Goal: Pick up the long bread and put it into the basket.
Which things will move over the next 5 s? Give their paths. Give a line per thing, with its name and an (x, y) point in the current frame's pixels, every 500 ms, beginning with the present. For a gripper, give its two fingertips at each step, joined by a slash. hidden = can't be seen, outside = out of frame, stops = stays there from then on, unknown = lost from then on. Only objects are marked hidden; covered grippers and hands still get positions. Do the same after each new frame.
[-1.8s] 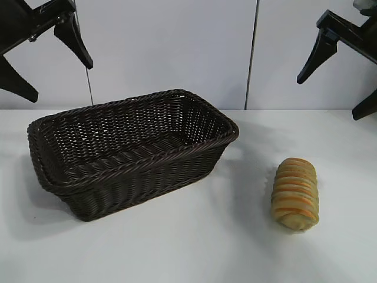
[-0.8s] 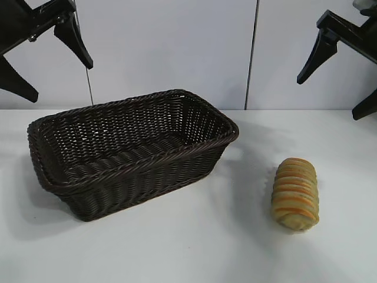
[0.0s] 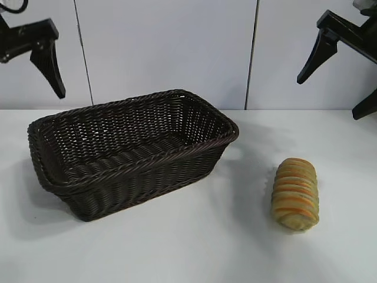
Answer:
dark wicker basket: (132, 153) (132, 153) (141, 141) (150, 130) (159, 119) (161, 134) (163, 150) (164, 162) stops
left gripper: (0, 112)/(62, 97) (16, 173)/(82, 150) (35, 156)/(82, 139) (53, 139)/(83, 128) (72, 122)/(84, 117) (58, 112)/(86, 105) (44, 101)/(88, 93) (33, 93)/(90, 83) outside outside outside

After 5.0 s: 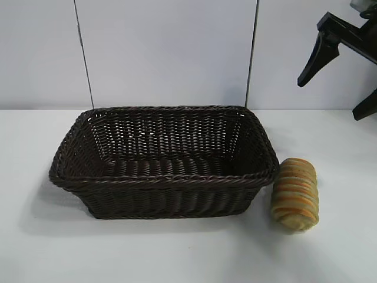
long striped bread: (295, 194) (295, 194) (295, 194) (295, 194) (295, 194) (295, 194) (297, 188) (306, 154) (293, 109) (232, 101) (193, 117)
right gripper: (299, 86)/(355, 119) (300, 87)/(355, 118) (309, 98)/(367, 123) (312, 115)/(370, 135) (297, 148)/(350, 166) (282, 180)/(330, 195) (287, 182)/(312, 189) (296, 152)/(310, 154) (282, 108)/(296, 110) (221, 100)/(235, 102) (186, 121)/(196, 116)

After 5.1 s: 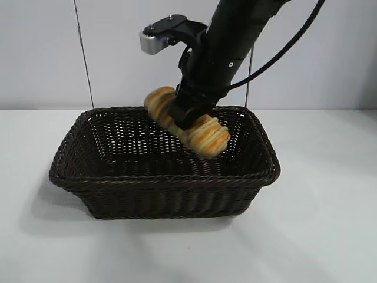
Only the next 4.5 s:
long striped bread: (187, 122) (186, 148) (186, 157) stops
right gripper: (181, 127)/(190, 121) (173, 159)/(190, 148) (165, 127)/(200, 113) (175, 73)/(227, 64) outside outside outside outside outside outside

